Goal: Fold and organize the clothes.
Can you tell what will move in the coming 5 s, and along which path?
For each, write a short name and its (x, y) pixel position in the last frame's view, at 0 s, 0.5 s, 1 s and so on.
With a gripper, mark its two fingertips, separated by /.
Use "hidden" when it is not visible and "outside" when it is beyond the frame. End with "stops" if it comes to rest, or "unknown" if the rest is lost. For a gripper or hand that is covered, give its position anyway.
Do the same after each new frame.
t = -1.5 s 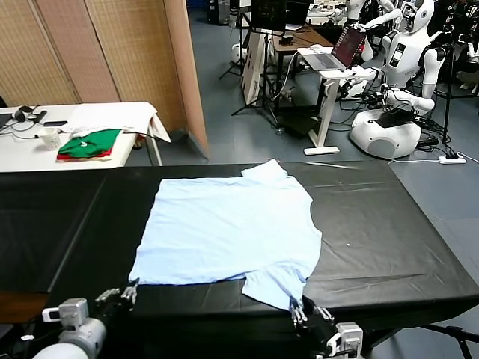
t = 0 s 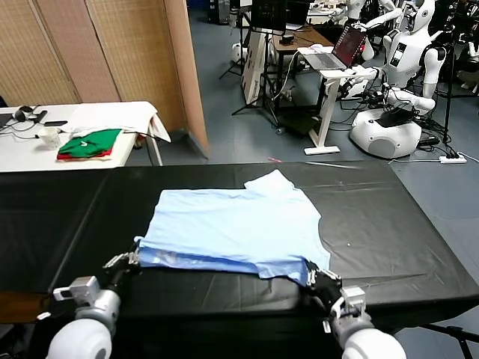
light blue T-shirt: (240, 228) (239, 227) (239, 225) (239, 224) (239, 224) (239, 224) (237, 227) (234, 232) (229, 238) (224, 243) (223, 245)
robot's left gripper: (143, 241)/(145, 241) (149, 238)/(152, 237) (150, 238)/(152, 237) (138, 242)/(161, 240) (133, 258)/(163, 255) (134, 262)/(164, 259) (142, 262)/(156, 261) (137, 263)/(140, 263) (124, 279)/(128, 279) (106, 283)/(141, 282) (137, 218)/(163, 216)
robot's right gripper: (302, 244)/(299, 245) (300, 232)/(297, 232) (300, 230)/(295, 231) (319, 241)/(290, 249) (329, 263)/(298, 270) (331, 265)/(310, 269) (319, 268)/(316, 269) (316, 286)/(313, 287) (322, 281)/(300, 288) (321, 238)/(291, 246) (313, 193)/(286, 198)

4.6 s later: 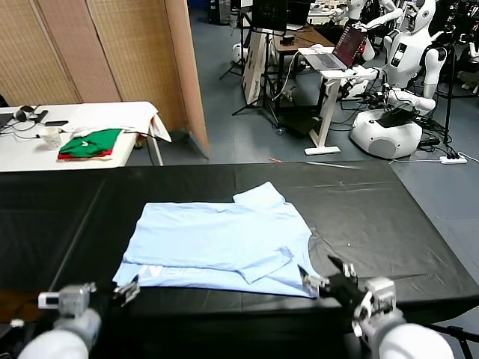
light blue T-shirt: (223, 245) (223, 245) (223, 245) (223, 245) (223, 245) (223, 244) (223, 243) (222, 244) (222, 250) (221, 256) (221, 257)
robot's left gripper: (115, 270)/(149, 269) (139, 209)/(165, 207) (149, 193)/(173, 192) (146, 200)/(170, 197) (151, 202)/(161, 201) (154, 202)/(157, 201) (152, 199)/(154, 199) (145, 200)/(147, 200) (144, 215)/(147, 215) (145, 229)/(147, 230) (145, 241)/(148, 241)
robot's right gripper: (320, 229)/(291, 235) (312, 189)/(286, 193) (299, 183)/(275, 186) (294, 188)/(270, 191) (287, 190)/(268, 193) (278, 193)/(276, 194) (283, 185)/(281, 185) (288, 190)/(286, 191) (293, 215)/(290, 216) (290, 241)/(288, 242) (290, 244)/(288, 245)

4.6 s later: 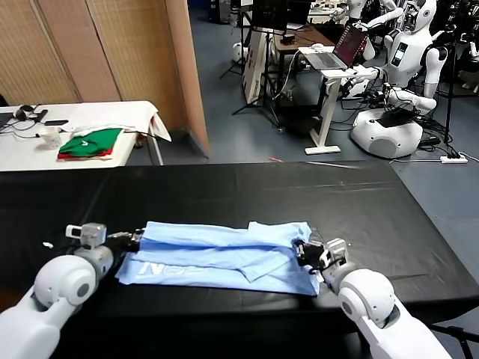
robot's left gripper: (145, 231)/(147, 232) (144, 242)/(147, 242) (139, 245)/(142, 245) (137, 251)/(140, 251) (112, 248)/(138, 247) (127, 232)/(156, 230) (128, 232)/(156, 230) (137, 235)/(146, 234) (139, 235)/(143, 235) (124, 229)/(144, 229) (116, 244)/(145, 242)
robot's right gripper: (291, 243)/(288, 244) (291, 245)/(288, 246) (290, 244)/(287, 245) (290, 250)/(287, 251) (304, 238)/(277, 248) (309, 217)/(282, 222) (306, 225)/(280, 228) (298, 228)/(282, 229) (297, 227)/(293, 227) (313, 221)/(289, 224) (335, 222)/(305, 225)

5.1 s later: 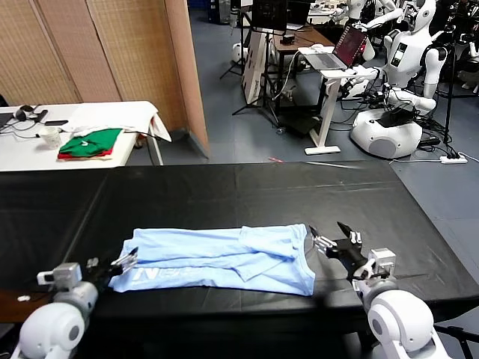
light blue T-shirt: (214, 259) (214, 259) (215, 259) (215, 259) (193, 258) (193, 258) (208, 257) (217, 258) (221, 258) (225, 259) (228, 260)
robot's left gripper: (112, 251)/(141, 247) (109, 261)/(137, 255) (118, 263)/(144, 258) (135, 262)/(139, 261) (100, 244)/(105, 245) (123, 244)/(127, 243) (195, 239)/(198, 239) (232, 241)/(236, 241) (246, 240)/(250, 240) (255, 245)/(258, 245) (263, 249)/(267, 250)
robot's right gripper: (337, 223)/(307, 226) (337, 225)/(307, 228) (334, 224)/(304, 227) (330, 224)/(300, 227) (332, 224)/(302, 227) (334, 226)/(304, 228) (336, 232)/(306, 232) (336, 233)/(305, 234) (335, 234)/(304, 235) (332, 235)/(302, 236) (330, 236)/(300, 237)

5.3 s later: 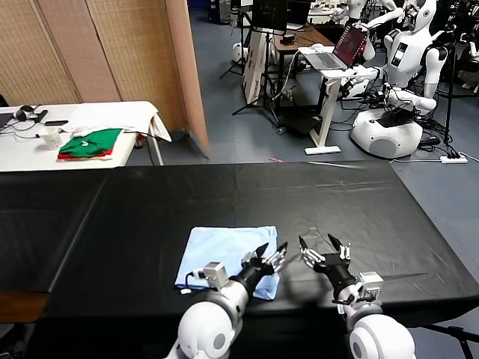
light blue T-shirt: (230, 260) (230, 260) (230, 260) (230, 260) (229, 260) (229, 260) (228, 260) (170, 249) (106, 239) (122, 235) (167, 245)
robot's left gripper: (271, 249)/(290, 249) (220, 217)/(248, 222) (177, 219)/(206, 226) (170, 235)/(198, 239) (177, 246)/(200, 243) (183, 252)/(204, 246) (194, 250)/(196, 249) (145, 232)/(149, 232) (64, 204)/(69, 205) (123, 215)/(128, 216) (199, 228)/(205, 228)
robot's right gripper: (324, 233)/(294, 236) (305, 236)/(276, 244) (295, 244)/(267, 257) (305, 235)/(275, 243) (311, 234)/(280, 241) (310, 233)/(280, 240) (310, 233)/(280, 240) (309, 232)/(279, 239) (307, 233)/(277, 239) (305, 237)/(275, 244) (295, 237)/(265, 243)

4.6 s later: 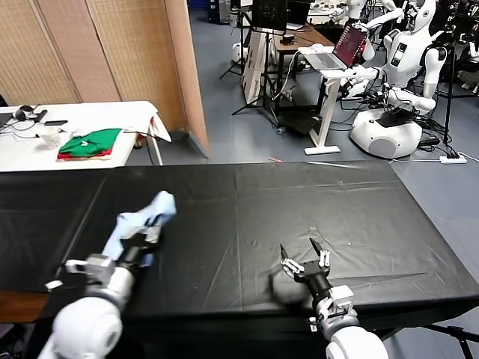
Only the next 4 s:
light blue T-shirt: (135, 234) (175, 248) (177, 248) (181, 247) (194, 247) (216, 248) stops
robot's left gripper: (146, 215)/(151, 215) (204, 229)/(217, 232) (178, 209)/(209, 216) (163, 208)/(196, 214) (156, 210)/(189, 215) (152, 216)/(185, 219) (146, 225)/(179, 227) (140, 255)/(174, 256) (141, 272)/(175, 273)
robot's right gripper: (306, 238)/(276, 244) (287, 239)/(259, 245) (240, 252)/(214, 256) (221, 260)/(208, 262) (233, 249)/(231, 249) (261, 244)/(255, 245) (307, 231)/(277, 236) (329, 251)/(294, 256) (341, 285)/(304, 287)

